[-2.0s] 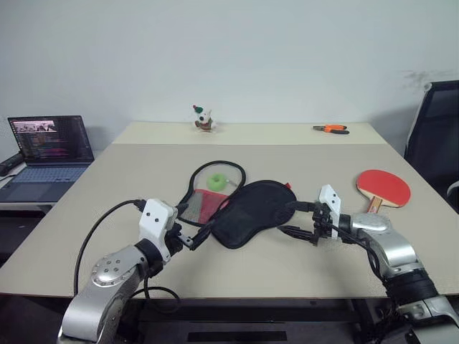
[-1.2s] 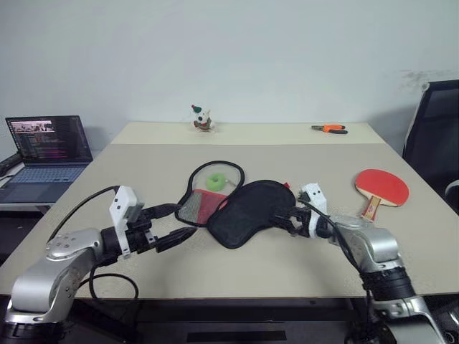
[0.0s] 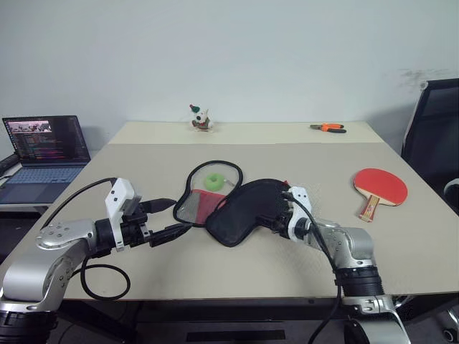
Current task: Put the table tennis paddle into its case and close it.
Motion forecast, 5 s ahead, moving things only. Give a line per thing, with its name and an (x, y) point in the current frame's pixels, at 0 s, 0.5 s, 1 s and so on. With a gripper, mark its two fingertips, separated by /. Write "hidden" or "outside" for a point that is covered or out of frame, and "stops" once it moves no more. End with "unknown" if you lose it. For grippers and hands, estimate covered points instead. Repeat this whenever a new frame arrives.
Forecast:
red table tennis paddle: (380, 191) (380, 191) (380, 191) (380, 191) (380, 191) (380, 191) (380, 191) (375, 188) (349, 183) (339, 205) (338, 205)
red and black paddle case with green zipper pull: (234, 204) (235, 202) (249, 200) (264, 193) (267, 196) (268, 196) (265, 196) (262, 196) (259, 196) (253, 203) (253, 203)
left gripper: (177, 201)/(193, 225) (177, 201)/(193, 225) (177, 200)/(193, 223) (179, 196)/(195, 220) (184, 193)/(199, 218) (196, 186)/(212, 210) (214, 182)/(227, 206) (214, 181)/(227, 207) (212, 184)/(225, 210) (214, 188)/(227, 214) (216, 188)/(228, 214)
right gripper: (255, 218)/(270, 215) (253, 217)/(263, 215) (280, 217)/(287, 214) (301, 206)/(307, 204) (303, 204)/(309, 201) (324, 191)/(346, 184) (354, 201)/(368, 186) (350, 200)/(361, 190) (346, 199)/(356, 191) (342, 231)/(352, 221) (331, 223)/(347, 214)

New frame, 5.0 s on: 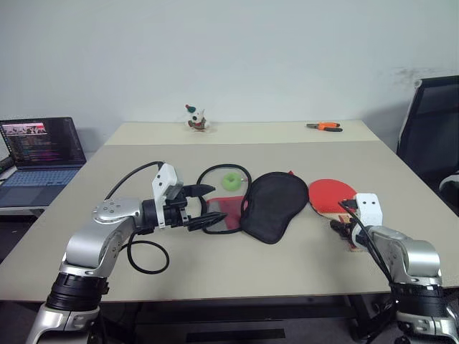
red table tennis paddle: (338, 205) (332, 184) (306, 178) (283, 190) (284, 193) (283, 196) (281, 196) (278, 198) (278, 198) (278, 198) (274, 198)
left gripper: (216, 188)/(228, 214) (207, 190)/(220, 216) (200, 191)/(214, 216) (199, 191)/(213, 216) (199, 193)/(213, 218) (196, 196)/(208, 222) (190, 202)/(200, 228) stops
right gripper: (331, 223)/(347, 214) (328, 205)/(342, 200) (305, 201)/(316, 197) (281, 212)/(291, 208) (281, 212)/(293, 208) (281, 210)/(301, 204) (285, 224)/(302, 213) (272, 249)/(285, 231) (257, 244)/(271, 227) (277, 241)/(291, 225) (263, 243)/(277, 227)

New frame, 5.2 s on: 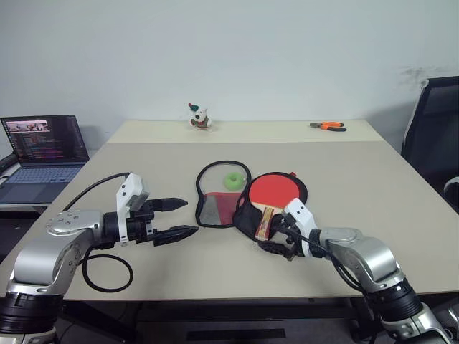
left gripper: (189, 203)/(199, 228) (189, 203)/(200, 228) (189, 202)/(200, 227) (191, 204)/(201, 230) (191, 207)/(200, 234) (191, 207)/(200, 233) (185, 204)/(194, 224) (177, 199)/(184, 204) (195, 194)/(202, 197) (224, 173)/(230, 176) (224, 172)/(230, 175)
right gripper: (257, 244)/(272, 227) (258, 239)/(273, 221) (259, 237)/(274, 219) (257, 238)/(273, 219) (257, 236)/(272, 219) (255, 230)/(271, 215) (257, 224)/(271, 208) (261, 224)/(275, 203) (262, 225)/(276, 204) (267, 227)/(281, 207) (268, 231)/(283, 209)

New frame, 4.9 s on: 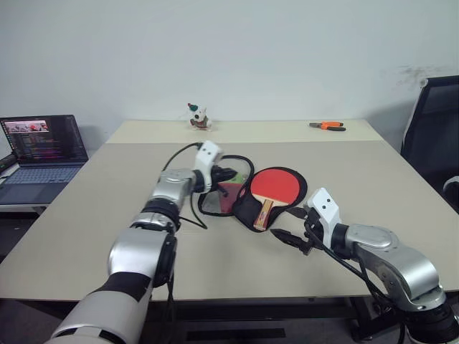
red and black paddle case with green zipper pull: (254, 192) (254, 192) (254, 192) (254, 192) (254, 192) (254, 192) (257, 192) (262, 192) (273, 192) (271, 193) (274, 196)
left gripper: (232, 170)/(238, 173) (200, 183)/(206, 186) (198, 197)/(204, 200) (213, 187)/(219, 190) (220, 182)/(228, 185) (204, 195)/(219, 201) (215, 202)/(226, 202) (240, 193)/(251, 193) (261, 173)/(272, 175) (238, 181)/(251, 188) (222, 185)/(236, 193)
right gripper: (270, 230)/(285, 209) (263, 232)/(278, 208) (260, 231)/(275, 206) (261, 232)/(276, 207) (263, 235)/(277, 209) (265, 238)/(278, 211) (265, 238)/(278, 211) (265, 237)/(278, 211) (265, 235)/(279, 211) (269, 227)/(285, 206) (270, 219)/(288, 205)

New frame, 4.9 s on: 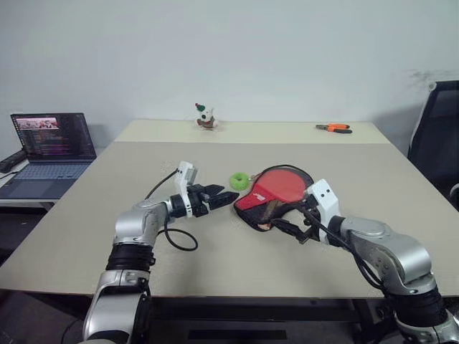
red table tennis paddle: (275, 190) (275, 190) (271, 190) (270, 190) (269, 189) (265, 198) (269, 219) (271, 221) stops
red and black paddle case with green zipper pull: (275, 196) (270, 196) (268, 196) (266, 195) (268, 194) (261, 203) (268, 229) (271, 231) (274, 231) stops
left gripper: (225, 187)/(240, 194) (208, 179)/(221, 187) (194, 198)/(206, 208) (191, 201)/(204, 211) (191, 201)/(203, 211) (197, 213)/(209, 225) (202, 229)/(212, 245) (203, 230)/(213, 246) (203, 229)/(213, 246) (203, 229)/(214, 246) (201, 220)/(213, 234)
right gripper: (270, 221)/(290, 204) (268, 210)/(283, 211) (258, 211)/(268, 209) (259, 204)/(267, 207) (265, 205)/(269, 207) (260, 214)/(265, 214) (276, 242)/(280, 240) (279, 244)/(283, 242) (280, 244)/(286, 242) (277, 245)/(288, 242) (278, 236)/(294, 223)

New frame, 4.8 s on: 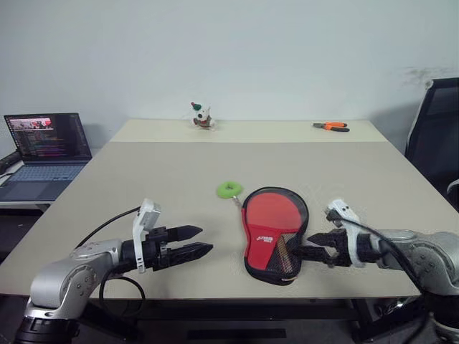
red table tennis paddle: (273, 223) (273, 223) (273, 223) (273, 223) (273, 223) (266, 226) (255, 233) stops
red and black paddle case with green zipper pull: (273, 234) (273, 234) (273, 234) (273, 234) (272, 234) (264, 238) (255, 245) (257, 247) stops
left gripper: (203, 229)/(214, 246) (199, 207)/(213, 217) (207, 186)/(211, 187) (211, 205)/(215, 208) (213, 214)/(217, 217) (213, 218)/(216, 220) (212, 219)/(216, 222) (212, 219)/(215, 222) (209, 218)/(213, 221) (201, 203)/(213, 207) (209, 193)/(226, 200)
right gripper: (291, 251)/(307, 239) (257, 213)/(275, 201) (250, 229)/(268, 216) (281, 218)/(294, 217) (291, 212)/(300, 217) (284, 212)/(290, 216) (275, 216)/(280, 218) (276, 215)/(281, 218) (276, 209)/(286, 206) (256, 229)/(270, 215) (245, 246)/(261, 227)

